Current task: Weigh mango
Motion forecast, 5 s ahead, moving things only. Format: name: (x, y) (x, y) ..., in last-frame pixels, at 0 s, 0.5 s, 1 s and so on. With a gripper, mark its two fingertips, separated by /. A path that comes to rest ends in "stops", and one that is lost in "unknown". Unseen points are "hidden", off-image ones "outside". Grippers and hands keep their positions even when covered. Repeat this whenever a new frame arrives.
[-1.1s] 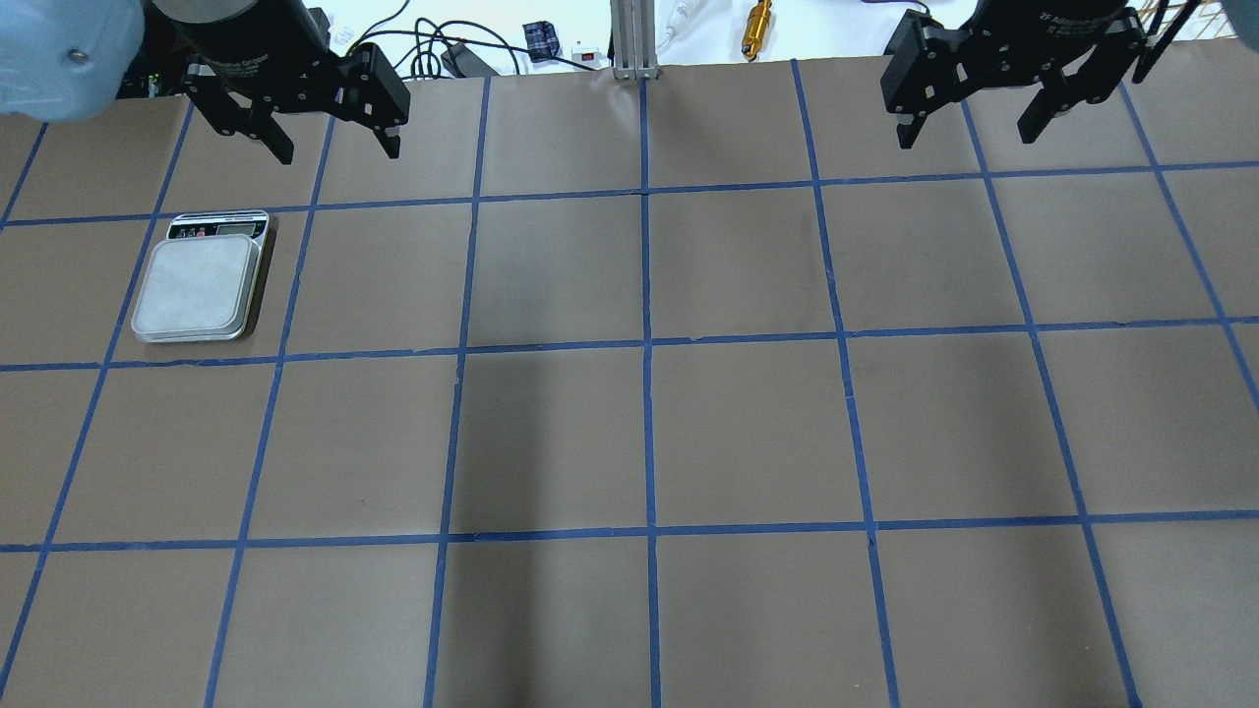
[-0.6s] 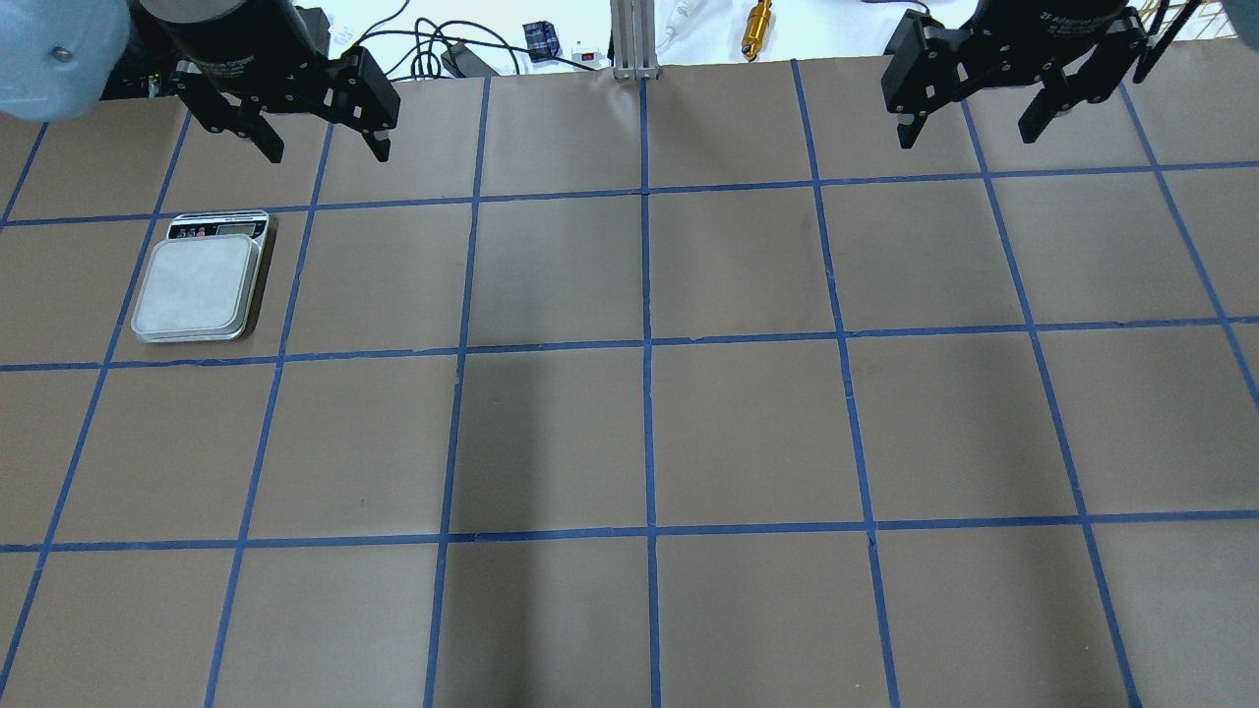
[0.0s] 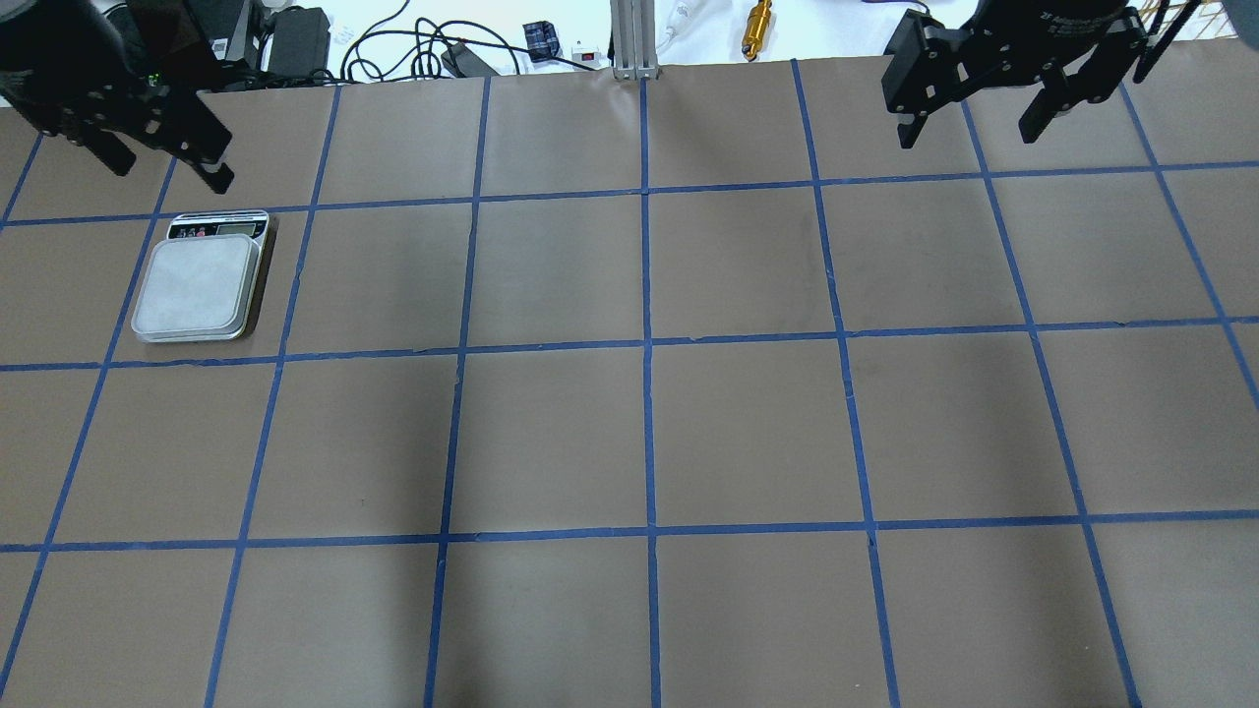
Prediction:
red-yellow mango: hidden hidden hidden hidden hidden hidden hidden hidden hidden (104, 248) (136, 251)
robot's left gripper: (130, 171)/(221, 188) outside outside outside outside outside outside outside outside (55, 241)/(41, 286) (150, 236)/(142, 276)

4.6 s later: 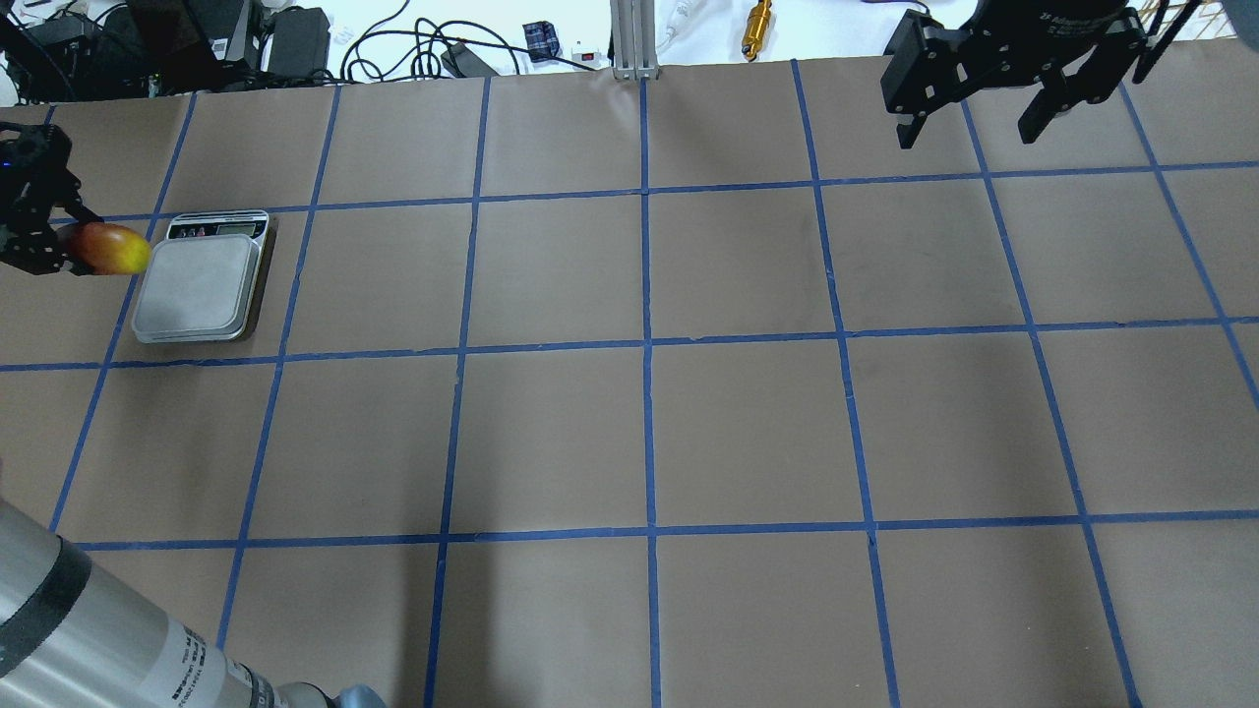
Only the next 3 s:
red-yellow mango: (104, 248) (149, 252) (170, 256) stops
robot's left gripper: (93, 233)/(81, 276) (156, 238)/(148, 278) (165, 243)/(157, 283) (160, 229)/(151, 281) (115, 195)/(113, 252) (31, 192)/(57, 244) (76, 227)/(144, 257)

